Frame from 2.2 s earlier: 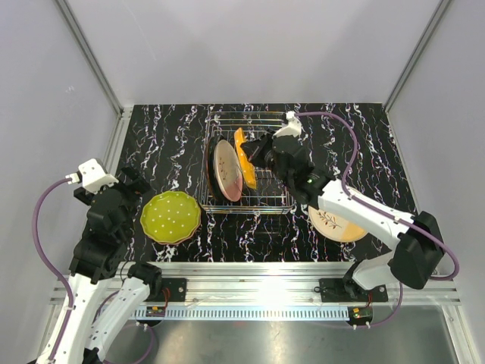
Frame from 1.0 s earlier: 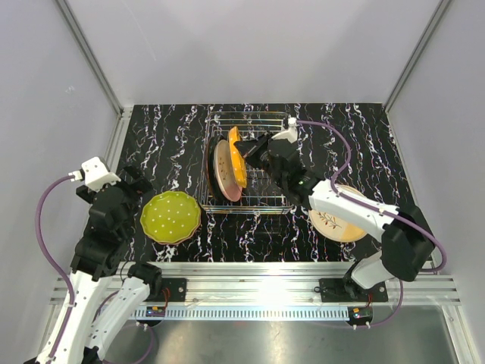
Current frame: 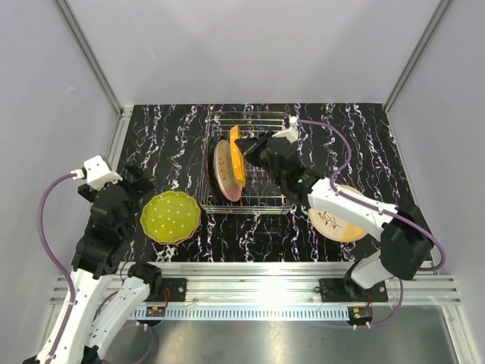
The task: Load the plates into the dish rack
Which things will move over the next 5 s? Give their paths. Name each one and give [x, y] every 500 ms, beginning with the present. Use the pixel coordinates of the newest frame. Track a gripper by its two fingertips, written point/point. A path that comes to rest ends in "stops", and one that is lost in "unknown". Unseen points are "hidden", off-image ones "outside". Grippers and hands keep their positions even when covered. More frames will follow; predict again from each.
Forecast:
orange dotted plate: [237, 156] [237, 157] [240, 166] [239, 172] stops
robot's right gripper: [238, 141]/[238, 141] [238, 141]/[238, 141] [243, 156]/[243, 156] [238, 148]/[245, 154] [284, 155]/[292, 161] [311, 198]/[321, 204] [305, 200]/[316, 205] [309, 203]/[311, 203] [308, 194]/[308, 194] [303, 197]/[313, 200] [306, 201]/[310, 202]

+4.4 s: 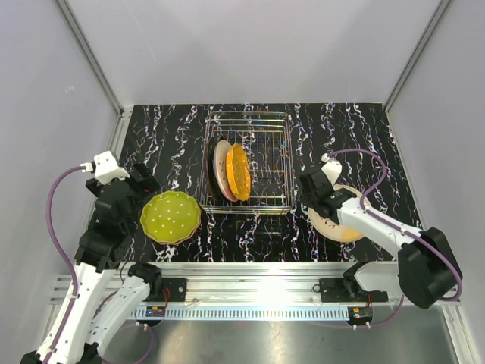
robot's left gripper: [119, 181]/[148, 169] [120, 180]/[149, 169] [121, 180]/[150, 169] [122, 180]/[151, 169] [125, 179]/[154, 169] [125, 179]/[155, 169] [141, 176]/[171, 171] [174, 183]/[200, 185] [241, 227]/[261, 235] [286, 234]/[308, 235] [296, 233]/[318, 229]
robot's right gripper: [303, 195]/[313, 199] [305, 201]/[311, 202] [307, 200]/[307, 200] [311, 183]/[311, 183] [306, 200]/[318, 204] [305, 213]/[320, 217] [302, 222]/[319, 224] [301, 219]/[318, 222] [320, 194]/[337, 202] [352, 181]/[366, 190] [363, 180]/[375, 188]

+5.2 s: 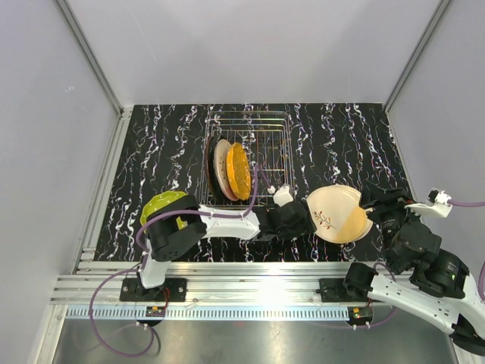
cream and yellow plate: [338, 215] [338, 215] [338, 215] [330, 213] [322, 211] [307, 193] [315, 178] [307, 173] [298, 169] [293, 167] [285, 164]
robot's left gripper: [294, 232]/[315, 226] [301, 226]/[315, 221] [307, 222]/[312, 220] [303, 216]/[307, 215] [300, 204]/[303, 204] [288, 182]/[291, 182] [297, 165]/[299, 165] [283, 162]/[285, 162] [280, 157]/[283, 157] [275, 159]/[277, 158] [259, 141]/[286, 137]
robot's right gripper: [365, 180]/[377, 188] [365, 180]/[378, 188] [365, 180]/[378, 188] [369, 180]/[382, 188] [332, 192]/[351, 192] [309, 205]/[328, 202] [298, 210]/[317, 204] [287, 202]/[310, 194] [280, 202]/[303, 194] [293, 198]/[297, 196] [293, 195]/[296, 193]

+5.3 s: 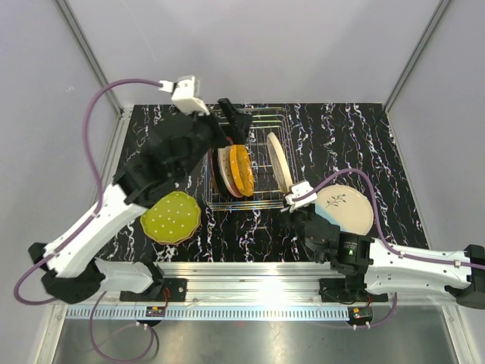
cream and yellow plate: [280, 164] [268, 159] [260, 155] [255, 151] [254, 157] [251, 165] stops
robot's left gripper: [220, 118]/[250, 115] [149, 164]/[183, 162] [141, 168]/[174, 166] [140, 168]/[174, 166] [140, 169]/[174, 166] [141, 169]/[175, 166] [142, 168]/[176, 166] [143, 169]/[176, 166] [112, 188]/[137, 171] [141, 238]/[157, 217] [159, 241]/[167, 231]
robot's right gripper: [283, 192]/[286, 190] [274, 179]/[277, 178] [256, 169]/[259, 169] [253, 161]/[257, 160] [252, 168]/[255, 168] [249, 176]/[258, 175] [252, 165]/[269, 165] [265, 164]/[282, 164] [284, 175]/[301, 174] [294, 185]/[313, 182] [296, 186]/[315, 184]

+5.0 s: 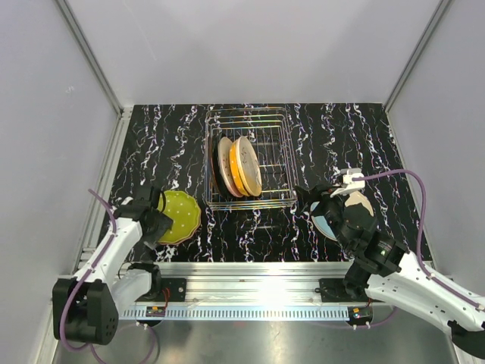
green dotted plate: [171, 217] [173, 214] [174, 207] [172, 203] [173, 202] [174, 202] [178, 202] [184, 202] [199, 186] [280, 141] [281, 155]
dark pink dotted plate: [172, 219] [174, 216] [176, 213] [177, 212] stops
robot's left gripper: [158, 242]/[168, 229] [159, 238]/[161, 235] [156, 226]/[156, 225] [151, 208]/[151, 207] [151, 206]/[152, 205] [153, 204]/[154, 204] [156, 204]/[157, 203] [136, 189]/[153, 175] [119, 158]/[144, 142] [152, 168]/[178, 163] [160, 173]/[188, 175]
robot's right gripper: [296, 186]/[315, 184] [299, 186]/[317, 184] [299, 187]/[317, 185] [251, 212]/[264, 197] [191, 243]/[200, 216] [171, 234]/[180, 208] [173, 217]/[177, 207] [179, 220]/[182, 214] [199, 207]/[204, 201] [282, 144]/[290, 143] [271, 155]/[277, 154]

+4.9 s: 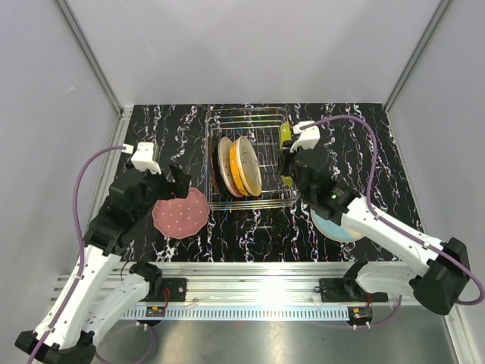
green dotted plate: [286, 153] [266, 159] [265, 160] [264, 161] [263, 162] [261, 164] [259, 166] stops
robot's right gripper: [278, 151]/[285, 150] [260, 156]/[266, 155] [258, 152]/[264, 152] [256, 143]/[263, 142] [255, 154]/[261, 154] [250, 154]/[261, 153] [267, 149]/[279, 148] [311, 201]/[320, 204] [306, 203]/[315, 207] [306, 203]/[315, 206] [311, 203]/[311, 203]

